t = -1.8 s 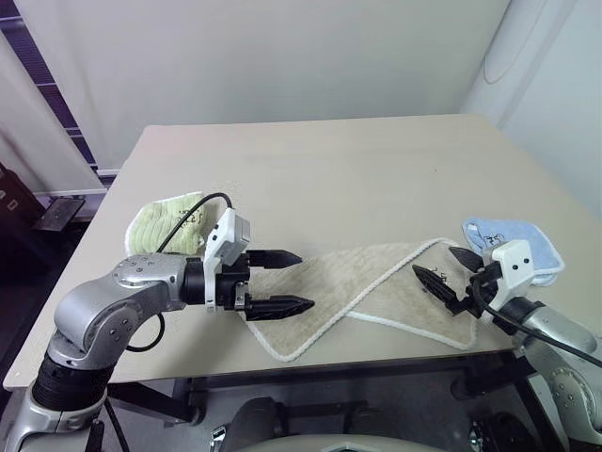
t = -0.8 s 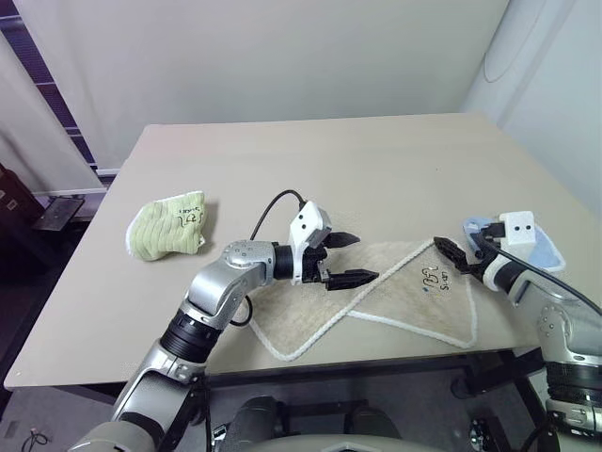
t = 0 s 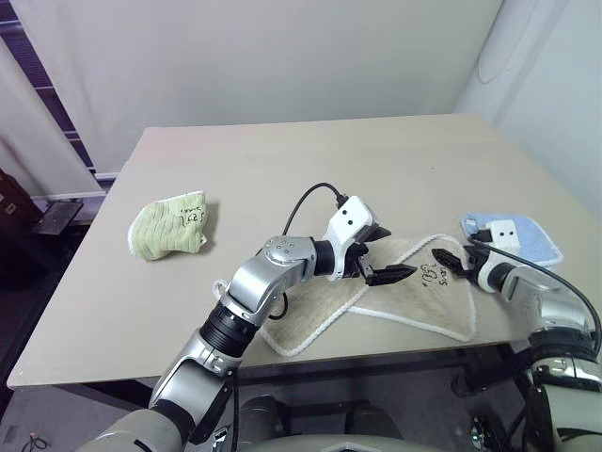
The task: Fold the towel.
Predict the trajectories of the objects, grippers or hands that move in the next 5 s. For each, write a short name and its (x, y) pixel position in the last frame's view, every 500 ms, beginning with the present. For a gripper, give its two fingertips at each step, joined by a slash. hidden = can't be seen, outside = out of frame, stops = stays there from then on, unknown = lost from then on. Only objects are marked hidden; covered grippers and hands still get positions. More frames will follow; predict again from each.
beige towel with white trim: (357, 292) (356, 289) (378, 251) (400, 213) (397, 216) (395, 219) (393, 221) stops
left gripper: (391, 233)/(418, 268) (386, 232)/(412, 266) (389, 245)/(414, 282) (393, 259)/(417, 297) (367, 260)/(390, 291) (353, 274)/(374, 305) (353, 295)/(365, 320) (356, 312)/(360, 320) (362, 252)/(363, 255) (353, 279)/(372, 302) (336, 302)/(360, 330)
right gripper: (432, 250)/(464, 247) (438, 245)/(451, 241) (459, 171)/(467, 169) (480, 98)/(484, 96) (472, 107)/(477, 105) (470, 114)/(475, 113) (470, 119)/(475, 117) (473, 119)/(477, 117) (477, 122)/(482, 121) (476, 124)/(481, 122) (474, 128)/(478, 126)

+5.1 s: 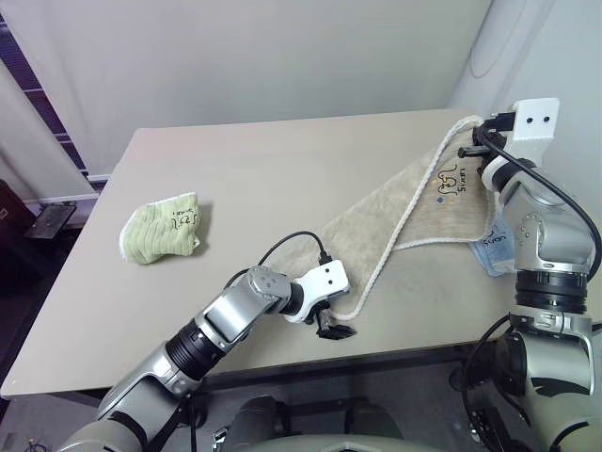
beige towel with white trim: (391, 225) (391, 225) (410, 218) (429, 211) (440, 202) (389, 189) (373, 222) (393, 218) (413, 214) (420, 216) (418, 222)
left gripper: (332, 305)/(357, 332) (342, 309)/(344, 313) (301, 274)/(302, 277) (259, 238)/(260, 241) (229, 212)/(229, 215) (248, 220)/(249, 223) (258, 221)/(261, 227) (269, 217)/(277, 229) (281, 212)/(292, 231) (291, 204)/(307, 226) (300, 206)/(316, 228)
right gripper: (473, 129)/(478, 127) (473, 132)/(478, 130) (477, 128)/(482, 127) (481, 125)/(485, 123) (471, 115)/(475, 112) (434, 48)/(437, 44) (418, 111)/(421, 107) (451, 120)/(454, 117) (483, 129)/(486, 126) (486, 138)/(489, 135) (470, 151)/(474, 148)

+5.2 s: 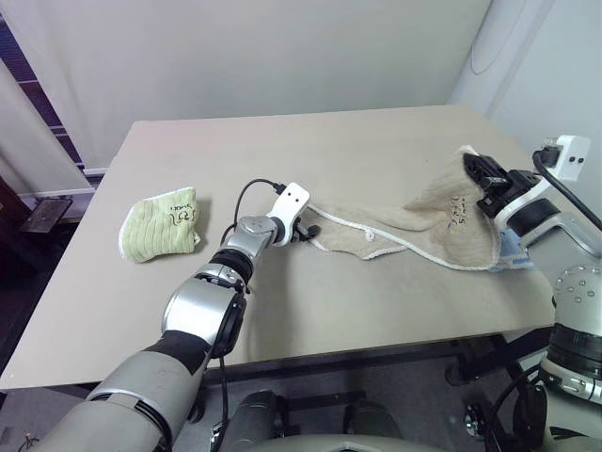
beige towel with white trim: (417, 225) (414, 180) (414, 127) (406, 173) (383, 225) (369, 256) (370, 256) (374, 256) (371, 249) (349, 227) (324, 220)
left gripper: (303, 207)/(320, 229) (284, 202)/(303, 222) (258, 196)/(277, 213) (260, 213)/(274, 232) (261, 235)/(270, 257) (258, 263)/(263, 287) (263, 291)/(268, 315) (287, 298)/(293, 315) (282, 276)/(282, 279) (245, 204)/(246, 207) (235, 178)/(237, 181)
right gripper: (464, 156)/(468, 153) outside outside outside outside (464, 153)/(469, 150) (462, 156)/(466, 154) (465, 157)/(470, 155) (466, 156)/(470, 154) (456, 153)/(461, 150) (416, 175)/(420, 171)

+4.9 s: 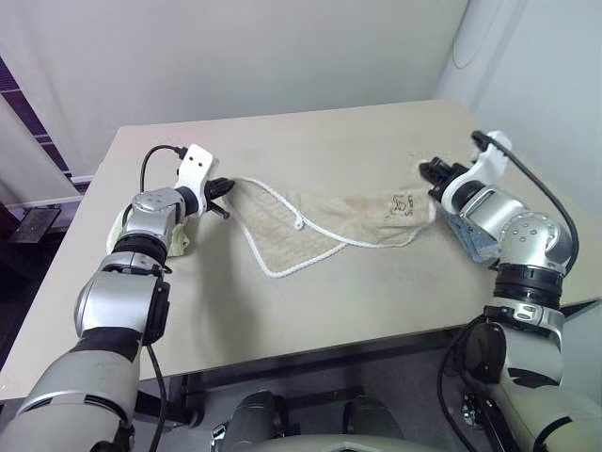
beige towel with white trim: (325, 220) (320, 213) (316, 204) (322, 205) (326, 206) (326, 204) (325, 196) (351, 184) (361, 139) (344, 184) (320, 237)
left gripper: (233, 181)/(235, 184) (239, 162)/(242, 165) (245, 142)/(247, 145) (251, 151)/(254, 153) (256, 157)/(259, 160) (252, 158)/(255, 161) (241, 159)/(244, 162) (247, 154)/(250, 157) (246, 93)/(249, 96) (245, 164)/(247, 167) (198, 252)/(198, 255)
right gripper: (420, 168)/(422, 164) (414, 176)/(432, 173) (413, 177)/(448, 174) (393, 215)/(421, 206) (375, 244)/(397, 229) (376, 235)/(382, 231) (391, 224)/(395, 221) (450, 140)/(454, 137) (483, 88)/(486, 85) (450, 185)/(452, 182) (434, 260)/(436, 257)

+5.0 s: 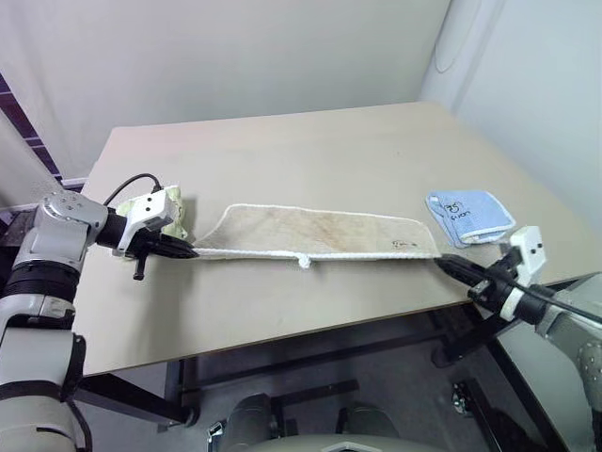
beige towel with white trim: (320, 237) (325, 240) (328, 241) (324, 234) (323, 233) (323, 233) (323, 233) (325, 232) (327, 231) (338, 226) (322, 228)
left gripper: (198, 252)/(198, 255) (212, 245)/(212, 248) (230, 227)/(230, 230) (234, 206)/(234, 209) (224, 195)/(236, 203) (231, 194)/(251, 208) (254, 200)/(270, 215) (258, 204)/(273, 219) (254, 207)/(269, 221) (248, 208)/(263, 222) (247, 208)/(262, 222)
right gripper: (434, 260)/(436, 257) (443, 247)/(446, 244) (439, 232)/(442, 229) (422, 226)/(425, 223) (401, 208)/(418, 205) (402, 220)/(420, 209) (406, 258)/(408, 233) (429, 258)/(428, 231) (426, 233)/(425, 229) (441, 203)/(441, 199) (382, 212)/(383, 208)

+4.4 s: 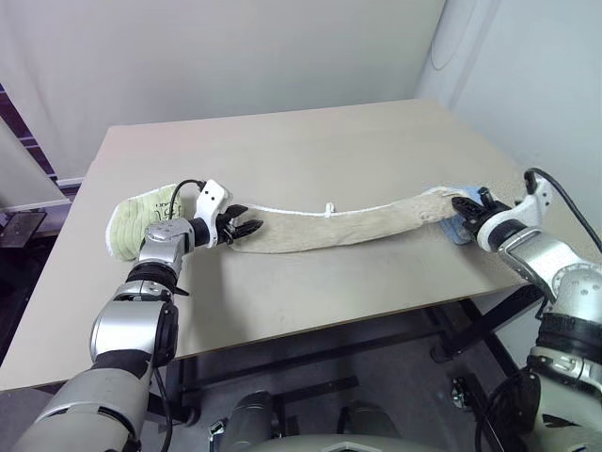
beige towel with white trim: (341, 226) (325, 228) (309, 229) (301, 230) (298, 230) (297, 230) (296, 230) (296, 230) (290, 230) stops
left gripper: (248, 208)/(263, 222) (247, 208)/(262, 222) (246, 207)/(261, 221) (260, 192)/(274, 206) (319, 215)/(323, 219) (333, 236)/(334, 238) (332, 237)/(334, 240) (324, 239)/(332, 250) (265, 220)/(280, 228) (226, 232)/(229, 234) (224, 241)/(232, 237)
right gripper: (452, 202)/(452, 198) (394, 210)/(394, 206) (335, 219)/(336, 215) (337, 213)/(355, 211) (359, 209)/(368, 207) (364, 226)/(368, 224) (342, 213)/(346, 210) (335, 226)/(339, 223) (332, 214)/(335, 211) (326, 203)/(329, 201) (327, 207)/(330, 205)

